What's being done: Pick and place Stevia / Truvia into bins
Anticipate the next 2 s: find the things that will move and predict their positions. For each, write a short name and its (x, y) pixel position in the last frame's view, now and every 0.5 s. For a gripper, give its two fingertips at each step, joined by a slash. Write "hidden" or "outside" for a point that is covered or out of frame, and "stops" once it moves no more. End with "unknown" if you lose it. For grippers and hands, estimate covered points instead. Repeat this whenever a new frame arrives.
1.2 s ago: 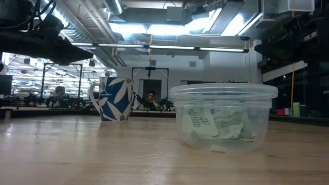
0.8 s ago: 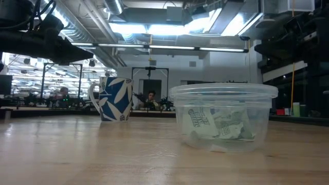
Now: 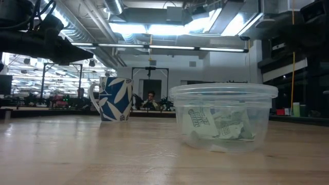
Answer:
robot's right gripper: (283, 31)/(280, 33) (270, 42)/(268, 43) stops

